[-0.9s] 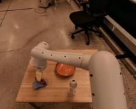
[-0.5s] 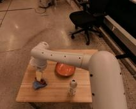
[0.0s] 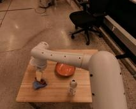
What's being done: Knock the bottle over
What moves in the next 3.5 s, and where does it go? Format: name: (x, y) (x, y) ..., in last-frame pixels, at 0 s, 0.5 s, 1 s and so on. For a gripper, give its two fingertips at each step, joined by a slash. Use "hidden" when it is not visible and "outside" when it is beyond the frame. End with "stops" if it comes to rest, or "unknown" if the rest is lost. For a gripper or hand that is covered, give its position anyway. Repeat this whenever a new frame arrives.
robot's right gripper: (45, 70)/(39, 81) (45, 70)/(39, 81) (45, 70)/(39, 81) (45, 69)/(40, 81) (53, 68)/(46, 80) (61, 69)/(54, 81) (69, 70)/(63, 83) (76, 71)/(71, 84)

